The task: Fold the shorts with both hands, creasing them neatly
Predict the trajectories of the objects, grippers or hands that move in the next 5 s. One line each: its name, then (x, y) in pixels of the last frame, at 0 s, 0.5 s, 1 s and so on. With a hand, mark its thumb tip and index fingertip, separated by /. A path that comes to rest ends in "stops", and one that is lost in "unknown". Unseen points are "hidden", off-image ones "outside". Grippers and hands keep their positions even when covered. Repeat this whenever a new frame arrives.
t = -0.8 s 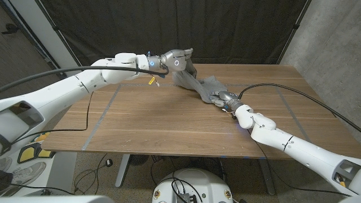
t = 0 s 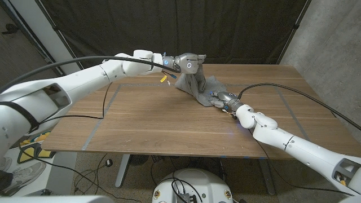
gray shorts: (200, 87) (201, 87) (204, 87) (206, 88) (207, 90) (209, 93) stops
left robot hand: (199, 65)/(201, 63) (207, 65)/(210, 63) (214, 68)/(217, 66) (220, 74)/(222, 72) (223, 82)/(226, 81) (226, 89)/(229, 90) (226, 87)/(232, 86) (226, 84)/(234, 79) (226, 81)/(236, 73) (226, 77)/(238, 66) (221, 70)/(233, 59)
right robot hand: (210, 101)/(210, 94) (209, 101)/(209, 94) (209, 101)/(209, 94) (209, 102)/(209, 94) (209, 102)/(210, 94) (210, 103)/(211, 95) (210, 102)/(213, 94) (210, 102)/(214, 94) (211, 101)/(216, 93) (214, 100)/(219, 91) (222, 98)/(225, 90)

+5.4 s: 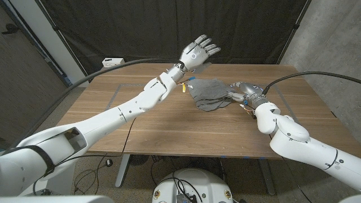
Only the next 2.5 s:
left robot hand: (211, 63)/(221, 49) (197, 58)/(201, 42) (187, 55)/(187, 39) (178, 53)/(176, 41) (170, 53)/(168, 44) (162, 56)/(165, 49)
right robot hand: (228, 94)/(230, 86) (230, 85)/(232, 79) (228, 78)/(231, 73) (231, 74)/(233, 70) (236, 73)/(236, 67) (243, 76)/(241, 65)

